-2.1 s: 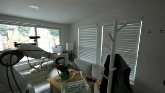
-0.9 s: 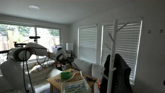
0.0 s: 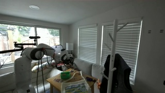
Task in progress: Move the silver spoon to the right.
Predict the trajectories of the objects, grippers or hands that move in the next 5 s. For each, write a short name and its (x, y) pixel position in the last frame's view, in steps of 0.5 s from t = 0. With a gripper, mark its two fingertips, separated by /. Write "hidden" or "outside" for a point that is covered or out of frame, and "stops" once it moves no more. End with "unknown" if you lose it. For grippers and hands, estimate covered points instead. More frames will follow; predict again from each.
gripper: (73, 65)/(69, 64) (73, 67)/(70, 66) (73, 68)/(69, 67) (71, 70)/(68, 68) (71, 72)/(68, 70) (71, 72)/(69, 71) (71, 70)/(71, 70) (74, 66)/(74, 66) (69, 68)/(68, 67) (70, 70)/(68, 67) (72, 70)/(70, 68)

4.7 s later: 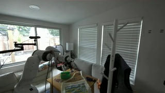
silver spoon: (72, 71) (72, 71) (72, 71) (72, 71) (73, 69) (76, 63) (77, 68) (81, 73) (86, 79) (83, 80) (85, 81)
gripper: (71, 70)/(69, 68) (71, 70)/(70, 68) (71, 72)/(70, 70) (71, 72)/(71, 71) (72, 71)/(72, 71) (76, 64)/(76, 63) (76, 69)/(76, 68) (76, 71)/(77, 71) (85, 79)/(85, 79) (82, 80)/(83, 79) (85, 82)/(86, 81)

